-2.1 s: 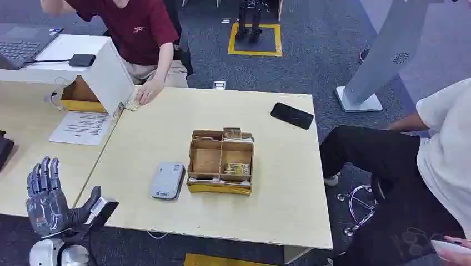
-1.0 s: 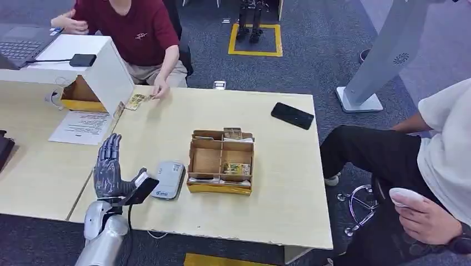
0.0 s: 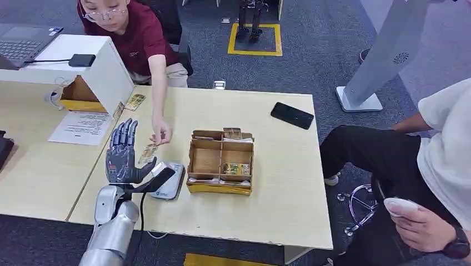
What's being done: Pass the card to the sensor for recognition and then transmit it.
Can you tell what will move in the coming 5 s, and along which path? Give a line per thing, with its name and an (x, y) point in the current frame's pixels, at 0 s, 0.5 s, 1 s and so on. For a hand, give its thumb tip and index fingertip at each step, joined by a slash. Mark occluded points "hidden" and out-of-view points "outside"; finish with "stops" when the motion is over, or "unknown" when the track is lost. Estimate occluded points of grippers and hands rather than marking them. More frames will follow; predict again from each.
yellow printed card: (148, 153) (142, 149) (138, 147) (138, 154) (139, 165) (138, 182) (142, 186) (142, 177) (148, 176) (156, 177) (157, 175)
round white and grey device: (402, 207) (404, 209) (416, 209) (434, 208) (455, 208) (459, 212) (458, 215) (444, 212) (428, 204) (419, 205) (411, 208)
robot hand: (155, 158)/(136, 121) (144, 154)/(137, 135) (137, 149)/(137, 144) (136, 155)/(134, 151) (137, 166)/(132, 162) (134, 184)/(128, 179) (138, 187)/(132, 181) (139, 179)/(132, 173) (145, 177)/(138, 172) (154, 178)/(147, 174) (156, 176)/(151, 171)
right hand of person in red: (157, 142)/(152, 140) (152, 140)/(147, 137) (139, 123)/(137, 128) outside outside outside outside (149, 2)/(152, 1) (131, 95)/(130, 101) (127, 98)/(126, 107) (127, 99)/(126, 108)
hand of person in white: (414, 205)/(388, 208) (410, 202)/(392, 209) (418, 199)/(400, 209) (437, 200)/(416, 210) (460, 204)/(437, 210) (467, 206)/(439, 212) (466, 210)/(438, 216) (450, 207)/(423, 212) (433, 199)/(408, 204) (421, 199)/(400, 206) (412, 201)/(394, 211)

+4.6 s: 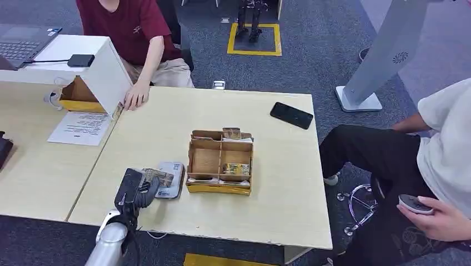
yellow printed card: (158, 178) (157, 175) (156, 172) (156, 173) (157, 173) (158, 176) (124, 160) (99, 142) (100, 128) (119, 113) (132, 106)
round white and grey device: (417, 205) (410, 209) (404, 213) (402, 216) (407, 216) (433, 222) (417, 215) (389, 198) (385, 196) (446, 179) hidden
robot hand: (155, 179)/(149, 174) (156, 175)/(151, 170) (158, 173)/(154, 168) (159, 174)/(158, 169) (158, 175)/(159, 170) (156, 177)/(151, 173) (122, 163)/(117, 160) (98, 147)/(93, 144) (102, 133)/(94, 130) (113, 130)/(86, 120) (156, 152)/(126, 119)
right hand of person in red: (127, 99)/(126, 108) (127, 99)/(126, 108) (127, 99)/(127, 108) (128, 98)/(130, 107) (130, 98)/(132, 107) (131, 98)/(133, 105) (135, 99)/(139, 107) (130, 97)/(135, 107) (119, 111)/(118, 120) (126, 107)/(130, 112) (128, 103)/(129, 111)
hand of person in white: (419, 198)/(398, 206) (410, 201)/(394, 212) (403, 204)/(389, 216) (400, 206)/(387, 219) (407, 208)/(390, 218) (441, 219)/(414, 215) (421, 208)/(400, 210) (388, 190)/(373, 199) (382, 187)/(368, 198) (448, 174)/(426, 178) (469, 158)/(461, 165)

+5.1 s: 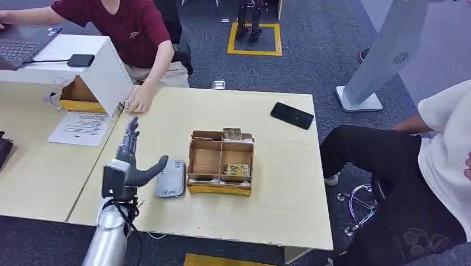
round white and grey device: hidden (442, 154) (429, 161) (430, 163) (430, 162) (436, 160) (432, 161) (431, 163) (432, 164) hidden hidden
robot hand: (166, 158)/(136, 119) (225, 217)/(223, 168) (219, 211)/(229, 174) (210, 207)/(216, 171) (202, 197)/(202, 157) (202, 195)/(200, 155) (204, 198)/(202, 156) (205, 199)/(202, 157) (200, 190)/(201, 170) (195, 183)/(198, 178) (193, 181)/(196, 176)
right hand of person in red: (127, 102)/(127, 111) (127, 102)/(127, 111) (127, 101)/(126, 109) (129, 97)/(128, 107) (132, 87)/(132, 101) stops
left hand of person in red: (3, 27)/(0, 26) (18, 29)/(1, 30) stops
hand of person in white: (470, 154)/(466, 162) (448, 148)/(430, 146) (434, 156)/(413, 157) (434, 159)/(414, 159) (434, 158)/(413, 158) (441, 155)/(419, 154) (437, 157)/(415, 156) (436, 159)/(414, 160) (437, 161)/(415, 163) outside outside

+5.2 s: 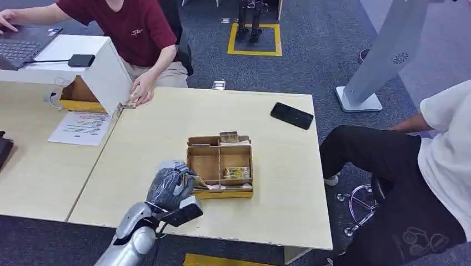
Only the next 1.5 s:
gold patterned card: (197, 181) (155, 126) (120, 77) (105, 57)
round white and grey device: hidden (452, 138) (435, 142) (425, 151)
robot hand: (191, 179)/(195, 174) (148, 115)/(151, 110) (113, 66)/(112, 58) (98, 50)/(95, 42)
right hand of person in red: (132, 90)/(135, 99) (136, 86)/(139, 97) (137, 83)/(141, 94) (120, 83)/(121, 90)
left hand of person in red: (17, 30)/(2, 33) (13, 32)/(1, 31) (7, 31)/(0, 29) (4, 29)/(0, 28)
hand of person in white: outside (464, 133)/(440, 140) (450, 137)/(422, 144) (444, 146)/(412, 152)

